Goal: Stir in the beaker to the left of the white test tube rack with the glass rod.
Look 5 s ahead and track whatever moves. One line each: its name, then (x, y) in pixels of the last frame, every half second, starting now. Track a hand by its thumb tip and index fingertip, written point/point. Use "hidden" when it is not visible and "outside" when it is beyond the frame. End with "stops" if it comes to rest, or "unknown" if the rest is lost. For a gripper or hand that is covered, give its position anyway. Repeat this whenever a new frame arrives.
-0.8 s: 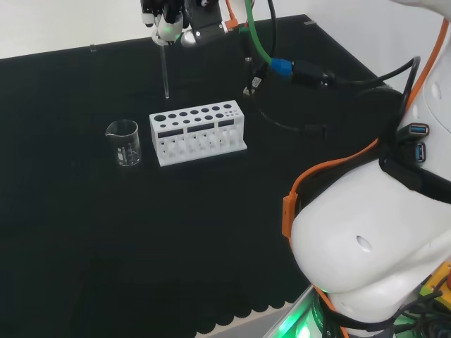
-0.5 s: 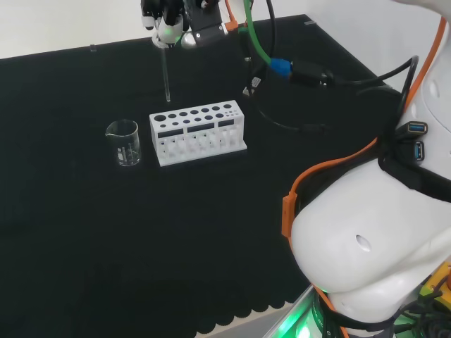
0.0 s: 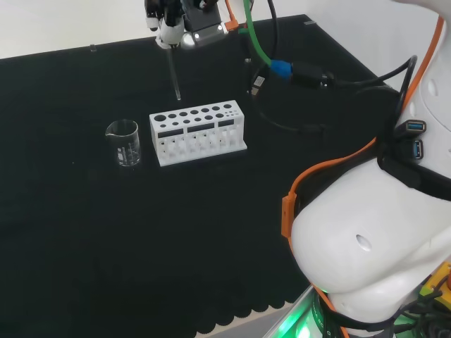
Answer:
glass rod: (172, 68) (150, 70) (134, 75) (127, 82) (118, 89) (113, 96) (108, 94) (112, 100) (118, 107) (118, 111) (117, 113)
five-fingered robot hand: (171, 42)/(166, 46) (153, 43)/(147, 47) (137, 47)/(130, 51) (129, 54)/(122, 58) (119, 61)/(113, 66) (114, 69)/(107, 74) (109, 68)/(103, 73) (114, 74)/(107, 79) (120, 81)/(113, 85) (121, 85)/(114, 90) (120, 86)/(114, 91)

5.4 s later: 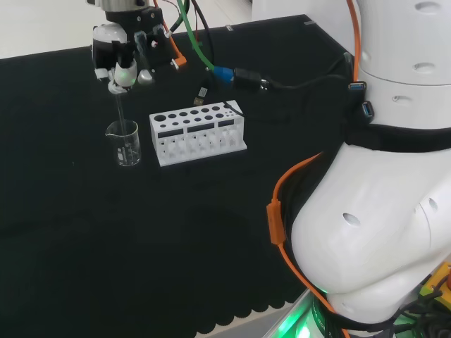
five-fingered robot hand: (125, 86)/(118, 91) (122, 83)/(115, 88) (122, 92)/(116, 97) (125, 88)/(119, 93) (123, 90)/(117, 94) (116, 92)/(110, 97) (116, 88)/(110, 93) (119, 83)/(113, 88) (123, 89)/(117, 94) (121, 92)/(115, 97) (119, 94)/(114, 99)

